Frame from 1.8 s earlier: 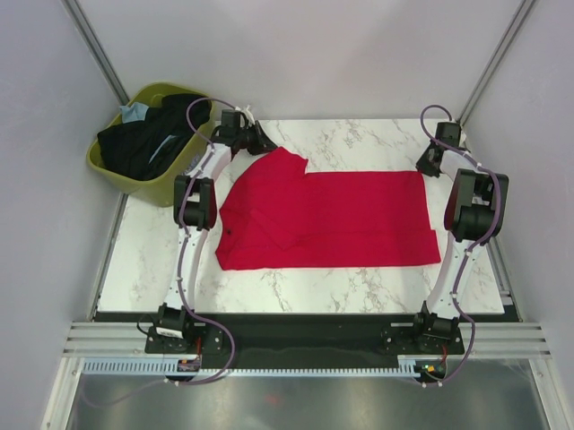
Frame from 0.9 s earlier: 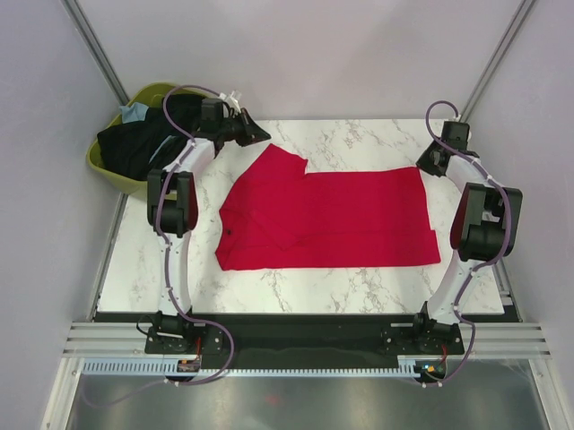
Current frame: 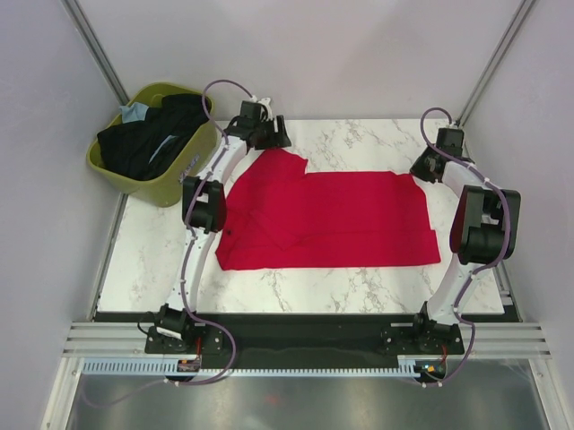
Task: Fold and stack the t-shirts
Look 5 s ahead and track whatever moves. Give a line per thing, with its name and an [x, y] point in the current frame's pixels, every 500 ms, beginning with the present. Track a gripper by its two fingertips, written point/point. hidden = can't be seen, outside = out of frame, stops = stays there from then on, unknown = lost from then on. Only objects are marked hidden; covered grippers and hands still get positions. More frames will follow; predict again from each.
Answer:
red t-shirt: [323, 215] [323, 215] [323, 215] [323, 215] [323, 215] [323, 216] [325, 223] [327, 230] [327, 223] [326, 217] [327, 226]
robot's left gripper: [274, 147]/[291, 145] [289, 156]/[289, 156] [266, 153]/[284, 154] [257, 143]/[277, 146] [274, 153]/[274, 153] [270, 153]/[270, 153] [248, 172]/[248, 172] [246, 206]/[246, 206] [246, 165]/[246, 165] [253, 155]/[253, 155] [250, 193]/[250, 193]
robot's right gripper: [412, 172]/[412, 172] [412, 175]/[412, 175] [410, 174]/[410, 174] [407, 171]/[407, 171] [404, 169]/[404, 169] [406, 168]/[406, 168] [420, 179]/[420, 179] [425, 196]/[425, 196] [437, 170]/[437, 170] [426, 164]/[426, 164] [429, 182]/[429, 182]

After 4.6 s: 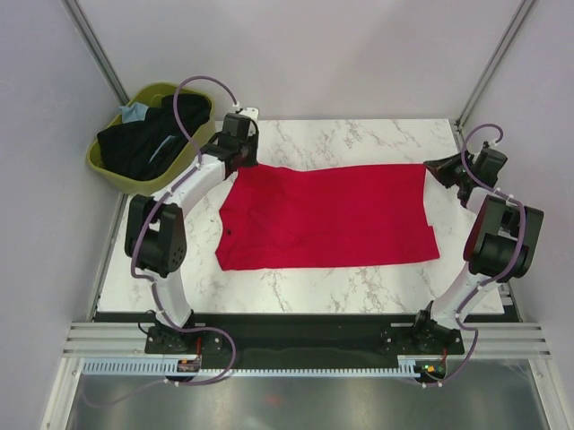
red t-shirt: [326, 216] [327, 229] [327, 233] [327, 233] [326, 233] [332, 225] [315, 220] [296, 218] [294, 218] [294, 218] [302, 219]
robot's left gripper: [253, 158]/[253, 158] [249, 199]/[249, 199] [246, 221]/[246, 221] [242, 236]/[253, 237] [251, 245]/[261, 244] [267, 229]/[275, 227] [289, 175]/[297, 171] [300, 155]/[320, 153] [242, 125]/[269, 122] [260, 243]/[284, 243] [288, 257]/[309, 259]
robot's right gripper: [426, 164]/[426, 164] [429, 188]/[429, 188] [431, 202]/[431, 202] [435, 207]/[437, 223] [394, 181]/[408, 192] [372, 205]/[386, 213] [323, 234]/[337, 244] [273, 236]/[292, 242] [312, 171]/[337, 179] [299, 150]/[322, 153] [289, 152]/[312, 154]

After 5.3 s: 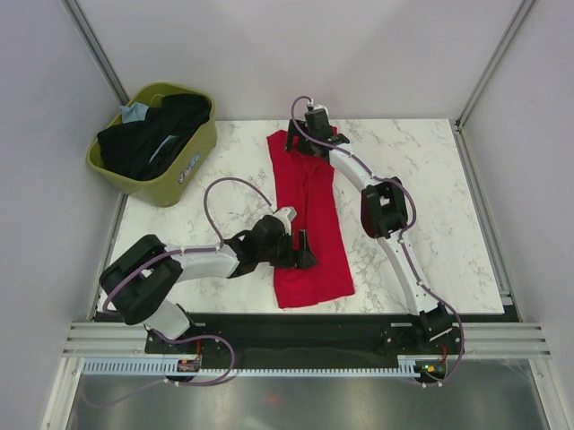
red t-shirt: [309, 219] [309, 217] [309, 215] [309, 215] [309, 215] [309, 215] [309, 218] [308, 225] [308, 229] [309, 208] [308, 195]
robot's left gripper: [295, 261]/[316, 263] [281, 244]/[306, 247] [265, 258]/[289, 260] [259, 284]/[280, 285] [261, 292]/[280, 291] [267, 295]/[283, 294] [282, 303]/[282, 303] [279, 315]/[279, 315] [271, 318]/[271, 318] [289, 264]/[289, 264] [280, 191]/[280, 191]
robot's right gripper: [287, 148]/[309, 151] [295, 147]/[318, 150] [335, 198]/[360, 201] [339, 277]/[356, 279] [335, 288]/[347, 290] [342, 293]/[349, 294] [344, 294]/[344, 294] [349, 305]/[349, 305] [339, 315]/[339, 315] [330, 250]/[330, 250] [344, 201]/[344, 201]

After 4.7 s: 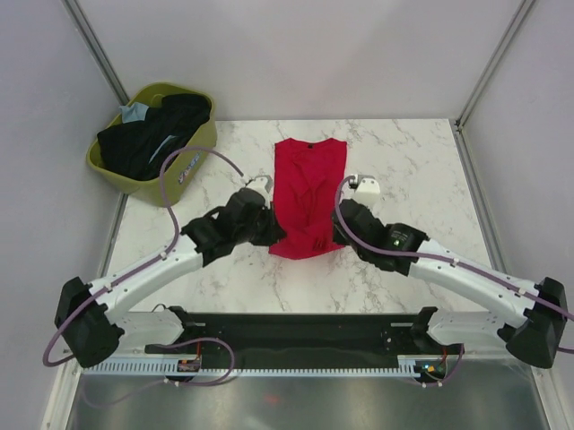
red t-shirt: [309, 199] [308, 194] [308, 192] [308, 192] [308, 187] [306, 183] [305, 182] [305, 182] [305, 182] [305, 183] [303, 206]
robot's left gripper: [284, 233]/[284, 233] [281, 187]/[281, 187] [277, 176]/[289, 174] [254, 181]/[268, 177] [291, 200]/[303, 197] [273, 189]/[285, 184] [259, 182]/[277, 177] [255, 234]/[271, 229] [261, 227]/[276, 221] [270, 227]/[271, 226] [281, 248]/[281, 248]
robot's right gripper: [335, 225]/[335, 225] [344, 195]/[344, 195] [325, 175]/[347, 179] [336, 172]/[358, 176] [308, 190]/[328, 193] [310, 181]/[332, 185] [320, 179]/[344, 183] [327, 223]/[348, 229] [324, 223]/[333, 226] [328, 225]/[328, 226] [340, 245]/[340, 245]

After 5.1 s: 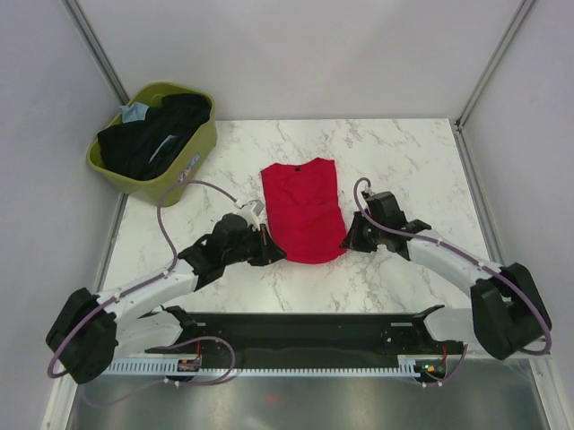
red t-shirt: [303, 211] [300, 210] [299, 206] [296, 197] [294, 194] [294, 194] [331, 177] [385, 153] [412, 141] [420, 138] [423, 137]
robot's left gripper: [284, 253]/[284, 253] [278, 227]/[278, 227] [265, 206]/[265, 206] [260, 175]/[261, 175] [247, 176]/[267, 165] [240, 180]/[263, 172] [229, 207]/[254, 205] [243, 223]/[267, 223] [246, 230]/[269, 229] [246, 228]/[269, 227] [244, 213]/[267, 215]
robot's right gripper: [341, 247]/[341, 247] [340, 216]/[340, 216] [334, 192]/[334, 192] [323, 167]/[326, 168] [331, 162]/[352, 171] [313, 177]/[330, 181] [351, 171]/[351, 171] [423, 148]/[423, 148] [446, 131]/[446, 131] [454, 125]/[477, 123] [421, 98]/[453, 111]

